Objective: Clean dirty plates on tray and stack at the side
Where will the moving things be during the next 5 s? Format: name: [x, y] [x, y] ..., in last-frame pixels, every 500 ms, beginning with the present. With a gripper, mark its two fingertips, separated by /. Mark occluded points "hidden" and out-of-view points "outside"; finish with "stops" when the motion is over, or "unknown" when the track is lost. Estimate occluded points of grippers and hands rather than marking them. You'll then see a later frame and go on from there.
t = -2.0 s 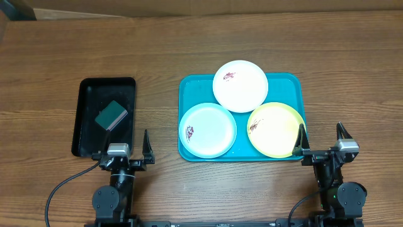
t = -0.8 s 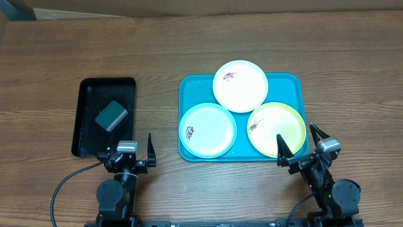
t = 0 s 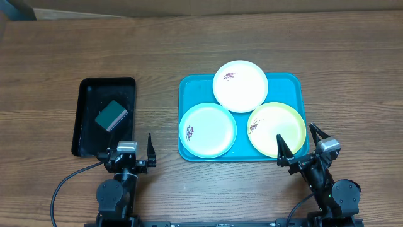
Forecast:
robot's left gripper: [115, 134]/[149, 135] [115, 134]/[149, 135] [115, 134]/[149, 135] [116, 129]/[151, 131] [160, 133]/[184, 163] [127, 120]/[162, 133] [96, 97]/[132, 92] [82, 107]/[113, 96] [87, 102]/[117, 101] [88, 108]/[113, 116] [102, 112]/[121, 124]

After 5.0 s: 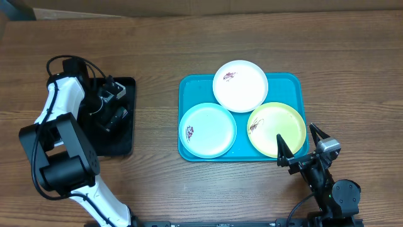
green sponge: [111, 115] [111, 116] [111, 116] [111, 116] [110, 116] [109, 116] [108, 115] [107, 115] [107, 115] [94, 88] [111, 122]
robot's left gripper: [102, 112]/[121, 124] [113, 116]/[113, 117] [103, 110]/[124, 122] [112, 115]/[114, 116] [100, 112]/[124, 119] [94, 97]/[113, 99] [101, 111]/[119, 116] [102, 107]/[118, 113] [111, 114]/[112, 114] [97, 84]/[98, 84] [113, 116]/[113, 116]

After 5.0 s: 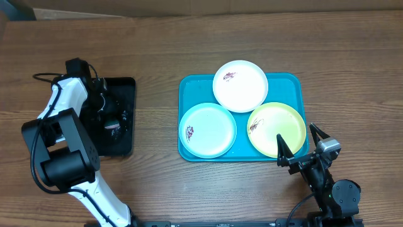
green sponge: [111, 122] [112, 120] [112, 120] [113, 120] [110, 121] [109, 122] [108, 121] [109, 119] [110, 116] [113, 122] [108, 93]
robot's left gripper: [113, 116]/[113, 116] [100, 118]/[122, 110] [105, 114]/[114, 111] [104, 120]/[119, 114] [113, 122]/[115, 122] [99, 126]/[119, 119] [109, 123]/[109, 123] [112, 118]/[112, 117] [112, 115]/[113, 115] [116, 122]/[116, 122] [108, 91]/[108, 90]

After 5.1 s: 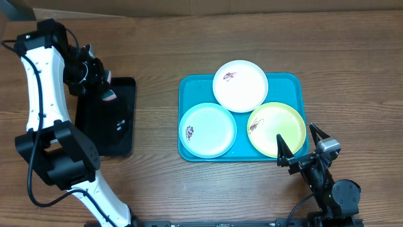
green sponge: [107, 88] [102, 101] [103, 106] [124, 95] [168, 87] [229, 126] [219, 129] [218, 130] [216, 130] [212, 128] [208, 127]
robot's left gripper: [110, 89]/[111, 89] [115, 115]/[116, 115] [101, 102]/[102, 101] [106, 97]/[106, 96] [185, 85]/[186, 85] [232, 128]/[232, 128] [217, 129]/[218, 129] [217, 129]/[217, 129] [210, 129]/[211, 129] [207, 127]/[208, 127] [206, 127]/[207, 127]
robot's right gripper: [278, 135]/[309, 125] [278, 135]/[309, 125] [278, 135]/[309, 125] [278, 135]/[309, 125] [278, 135]/[309, 125] [278, 135]/[309, 125] [278, 135]/[309, 125] [278, 135]/[309, 125] [265, 157]/[283, 132] [275, 134]/[302, 129] [262, 113]/[268, 114]

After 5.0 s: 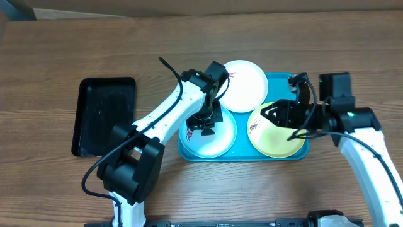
light blue plate: [208, 131] [208, 131] [208, 131] [208, 131] [208, 131] [208, 131] [208, 131] [207, 130] [206, 129] [208, 123] [212, 119]
white plate: [241, 86] [241, 86] [241, 86] [241, 86] [241, 86] [241, 86] [241, 86] [241, 86] [242, 86] [246, 83] [250, 80]
robot's right gripper: [261, 113]/[268, 114] [242, 117]/[249, 118] [233, 121]/[243, 122] [239, 119]/[250, 120] [235, 120]/[245, 120] [235, 120]/[244, 120] [234, 122]/[242, 122] [234, 124]/[236, 124] [234, 124]/[235, 124] [237, 123]/[237, 123] [240, 122]/[240, 122]

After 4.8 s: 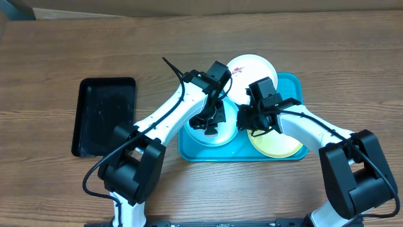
green sponge: [211, 129] [210, 128] [210, 125] [210, 130] [209, 136] [192, 132] [203, 124] [207, 127] [208, 129] [206, 130] [203, 127]
light blue plate: [212, 119] [213, 118] [210, 125] [211, 128] stops
robot's left gripper: [210, 126]/[211, 126] [210, 127]/[211, 127] [210, 122]/[211, 122] [210, 126]/[210, 126] [207, 137]/[208, 137] [190, 132]/[191, 132] [205, 124]/[205, 124] [210, 124]/[211, 124] [208, 129]/[219, 126] [199, 128]/[208, 125] [198, 127]/[208, 125]
robot's right gripper: [240, 122]/[240, 122] [240, 122]/[240, 122] [238, 128]/[238, 128] [239, 131]/[239, 131] stops

